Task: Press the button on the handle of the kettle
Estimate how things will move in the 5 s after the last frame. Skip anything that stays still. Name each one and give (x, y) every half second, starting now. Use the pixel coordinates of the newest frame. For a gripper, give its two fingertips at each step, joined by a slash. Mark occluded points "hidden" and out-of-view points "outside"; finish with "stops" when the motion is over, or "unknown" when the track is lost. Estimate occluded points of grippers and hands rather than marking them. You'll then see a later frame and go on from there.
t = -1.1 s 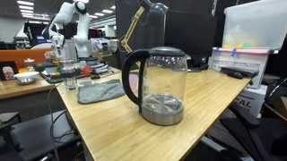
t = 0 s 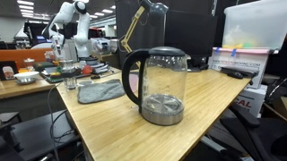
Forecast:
black robot gripper: outside (108, 13)/(106, 12) (112, 16)/(110, 15) (119, 20)/(117, 20) (125, 23)/(122, 23) (124, 26)/(122, 26) (124, 37)/(122, 37) (128, 44)/(126, 45) (129, 45)/(126, 46) (125, 46)/(123, 47) (124, 50)/(122, 50)

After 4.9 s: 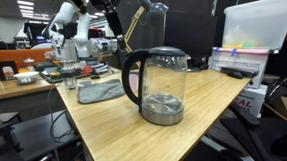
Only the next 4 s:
glass kettle with black handle: (159, 85) (159, 85) (159, 85) (160, 85) (163, 85) (172, 82) stops
black robot gripper: (124, 49)/(122, 49) (124, 52)/(122, 53) (125, 54)/(123, 55) (126, 55)/(124, 56) (128, 60)/(126, 60) (133, 72)/(131, 73) (124, 52)/(121, 53) (113, 30)/(110, 30) (106, 13)/(103, 13)

